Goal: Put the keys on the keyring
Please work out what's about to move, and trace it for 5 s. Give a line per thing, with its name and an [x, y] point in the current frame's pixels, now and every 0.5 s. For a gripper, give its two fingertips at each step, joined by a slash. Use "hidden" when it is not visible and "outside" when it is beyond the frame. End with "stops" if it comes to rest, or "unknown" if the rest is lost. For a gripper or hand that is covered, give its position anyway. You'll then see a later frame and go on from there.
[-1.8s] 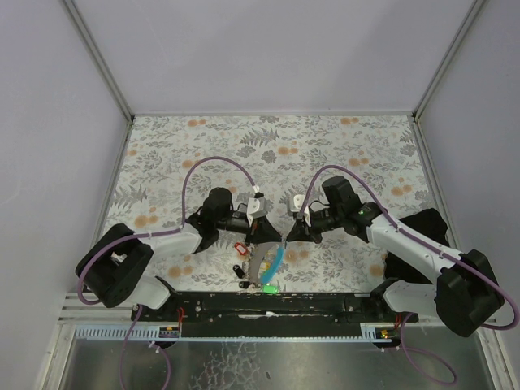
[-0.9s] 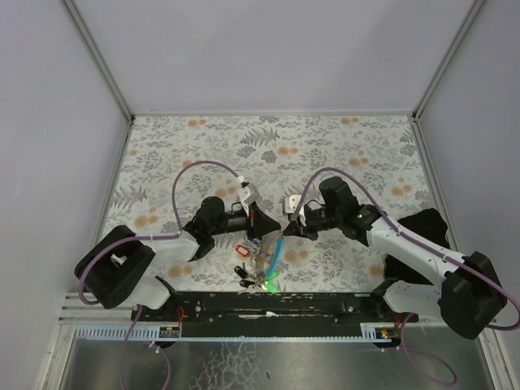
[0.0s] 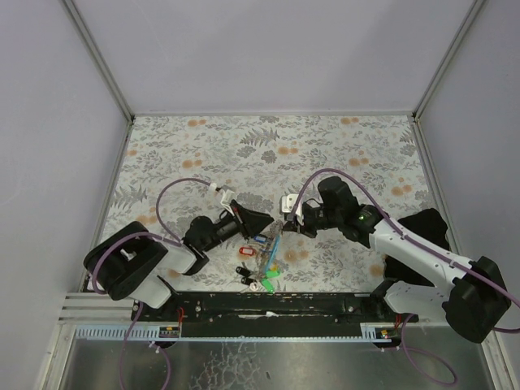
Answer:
robot's left gripper: [270, 214]/[272, 216] [274, 213]/[277, 220] [277, 217]/[279, 226] [280, 223]/[281, 228] [282, 226]/[282, 227] [283, 220]/[283, 220] [282, 215]/[282, 215] [268, 206]/[272, 208] [272, 214]/[275, 222] [278, 215]/[280, 225] [280, 221]/[281, 227]

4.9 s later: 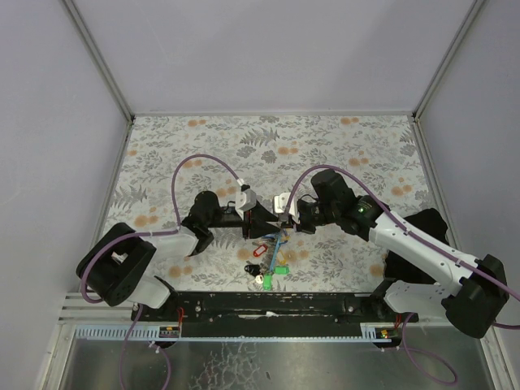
robot's left gripper: [280, 220]/[281, 227] [280, 223]/[280, 223] [277, 219]/[277, 219] [276, 215]/[276, 215] [272, 211]/[272, 211] [263, 205]/[268, 208] [264, 213]/[271, 219] [265, 215]/[271, 225] [276, 219]/[278, 228] [279, 225]/[279, 229] [279, 226]/[279, 226]

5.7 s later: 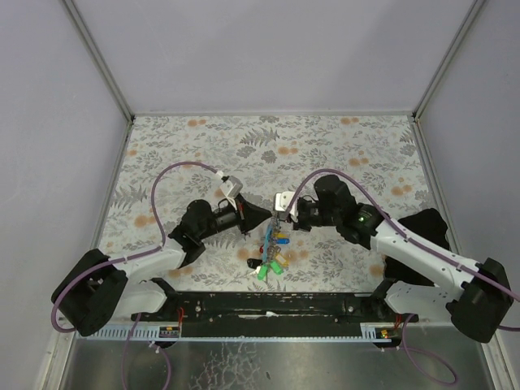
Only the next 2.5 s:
blue-handled keyring with tagged keys: [271, 245] [280, 228] [299, 212] [309, 211] stops
robot's left gripper: [271, 211]/[271, 211] [248, 194]/[258, 198] [219, 194]/[240, 195] [199, 204]/[223, 194] [170, 201]/[194, 191] [148, 207]/[172, 202]
robot's right gripper: [278, 218]/[278, 218] [287, 204]/[287, 204] [323, 200]/[323, 200] [335, 201]/[348, 200] [351, 203]/[380, 200] [358, 213]/[387, 208]

